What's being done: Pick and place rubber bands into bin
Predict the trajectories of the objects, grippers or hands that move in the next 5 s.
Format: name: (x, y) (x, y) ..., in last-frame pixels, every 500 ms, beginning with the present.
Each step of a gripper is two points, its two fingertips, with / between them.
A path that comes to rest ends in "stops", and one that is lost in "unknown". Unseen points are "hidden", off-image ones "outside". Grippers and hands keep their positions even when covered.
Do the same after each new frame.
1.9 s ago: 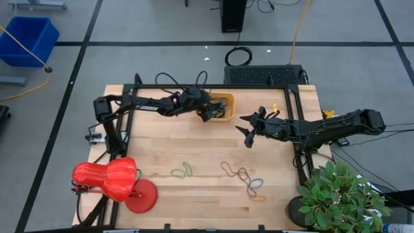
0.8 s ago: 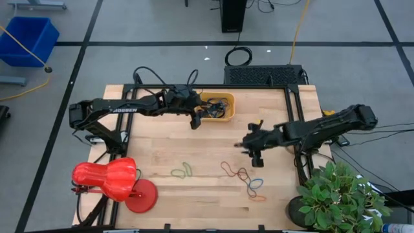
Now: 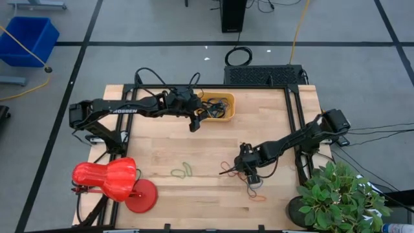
dark rubber band: (248, 184) (248, 184) (247, 183) (243, 169) (234, 141) (225, 112) (221, 107) stops
robot's left gripper: (207, 107)/(209, 116) (207, 107)/(209, 116) (207, 107)/(209, 116) (207, 107)/(209, 116) (204, 105)/(207, 114) (198, 109)/(200, 119) (198, 118)/(199, 129) (199, 124)/(199, 134) (199, 126)/(199, 136) (199, 127)/(199, 137) (197, 134)/(195, 145)
robot's right gripper: (242, 170)/(241, 165) (241, 169)/(240, 167) (241, 167)/(241, 167) (235, 150)/(235, 150) (230, 119)/(230, 119) (226, 95)/(226, 95) (222, 97)/(222, 97) (222, 102)/(222, 102) (221, 103)/(223, 100) (220, 105)/(223, 98) (225, 118)/(227, 110)

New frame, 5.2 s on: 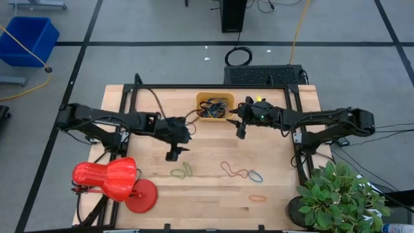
green rubber band: (188, 169) (188, 169) (189, 169) (187, 168) (186, 168) (206, 146) (212, 110) stops
robot's left gripper: (191, 139)/(189, 150) (189, 152)/(186, 162) (189, 159)/(186, 167) (187, 165)/(187, 166) (189, 166)/(189, 166) (205, 139)/(205, 140) (209, 104)/(210, 104) (209, 103)/(209, 104) (208, 105)/(208, 107) stops
robot's right gripper: (227, 119)/(229, 112) (227, 118)/(229, 111) (227, 118)/(229, 111) (227, 118)/(229, 111) (227, 118)/(229, 111) (227, 118)/(229, 111) (226, 118)/(229, 111) (227, 118)/(229, 112) (227, 119)/(229, 113) (225, 126)/(227, 119) (237, 144)/(237, 136)

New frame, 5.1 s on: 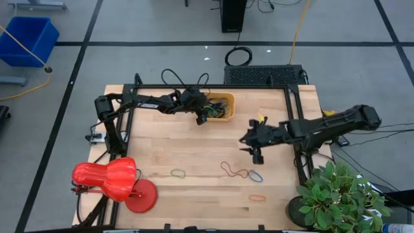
blue rubber band: (256, 176) hidden hidden hidden hidden hidden hidden (255, 173) (245, 148) (234, 121) (227, 109)
robot's left gripper: (207, 103)/(210, 110) (207, 103)/(210, 110) (208, 104)/(210, 111) (208, 104)/(210, 111) (208, 104)/(210, 111) (208, 104)/(210, 112) (209, 106)/(211, 113) (209, 106)/(211, 113) (210, 110)/(213, 117) (212, 113)/(214, 121) (205, 130)/(206, 138)
robot's right gripper: (240, 149)/(239, 141) (249, 168)/(249, 160) (254, 172)/(254, 165) (253, 172)/(253, 165) (249, 174)/(250, 167) (249, 173)/(250, 168) (252, 175)/(252, 175) (253, 171)/(253, 171) (242, 142)/(242, 142) (235, 112)/(235, 112) (226, 103)/(226, 103)

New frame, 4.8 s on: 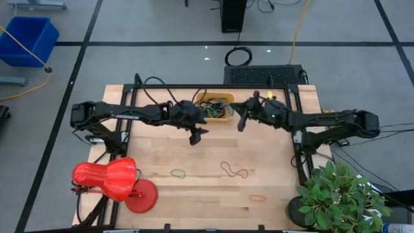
green rubber band: (178, 173) (178, 173) (178, 173) (178, 173) (178, 173) hidden hidden hidden hidden hidden (201, 135)
blue rubber band: (230, 109) (223, 107) stops
robot's left gripper: (207, 123)/(209, 131) (203, 138)/(204, 146) (202, 146)/(203, 154) (201, 152)/(202, 160) (186, 155)/(187, 163) (182, 162)/(182, 170) (180, 165)/(180, 173) (180, 170)/(180, 170) (181, 169)/(181, 169) (186, 156)/(186, 156) (201, 133)/(201, 133)
robot's right gripper: (231, 104)/(231, 104) (225, 104)/(225, 104) (227, 104)/(227, 104) (227, 105)/(228, 104) (226, 107)/(229, 102) (225, 107)/(229, 102) (225, 107)/(229, 102) (225, 107)/(229, 102) (225, 106)/(228, 101) (222, 102)/(226, 97) (223, 110)/(226, 104)

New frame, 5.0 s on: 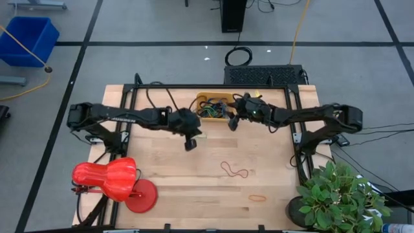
green rubber band: (201, 135) (205, 112) (204, 105) (205, 109) stops
red rubber band: (234, 171) (234, 171) (234, 171) (234, 171) (234, 171) (234, 171) (234, 171) (234, 171) (234, 171) (234, 170) (234, 159)
robot's left gripper: (201, 133)/(201, 133) (206, 107)/(206, 107) (203, 97)/(203, 97) (204, 104)/(204, 104) (204, 105)/(205, 107) (205, 104)/(206, 106) (205, 104)/(206, 106) (206, 100)/(207, 103) (209, 100)/(210, 102) (212, 106)/(213, 109) (211, 117)/(211, 119)
robot's right gripper: (223, 110)/(226, 104) (222, 130)/(224, 123) (224, 147)/(224, 139) (224, 147)/(225, 140) (231, 159)/(231, 152) (244, 167)/(244, 161) (245, 172)/(245, 165) (245, 171)/(245, 166) (245, 173)/(244, 171) (245, 171)/(245, 171) (241, 158)/(241, 158)

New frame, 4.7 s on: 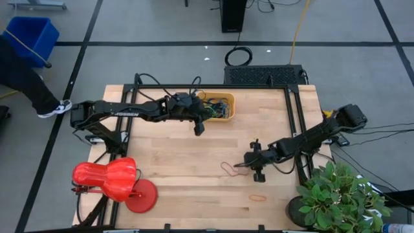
red rubber band: (234, 170) (234, 152) (230, 131) (224, 107) (221, 107) stops
robot's left gripper: (212, 113)/(213, 115) (209, 123)/(209, 126) (204, 139)/(204, 141) (202, 148)/(201, 151) (201, 147)/(201, 150) (189, 135)/(189, 138) (173, 129)/(173, 131) (167, 129)/(167, 131) stops
robot's right gripper: (246, 167)/(246, 167) (238, 149)/(238, 149) (232, 124)/(232, 124) (228, 96)/(228, 96) (223, 96)/(223, 96) (223, 97)/(223, 97) (221, 99)/(224, 95) (217, 115)/(218, 108) (239, 147)/(237, 140) (252, 176)/(248, 169) (254, 194)/(249, 188)

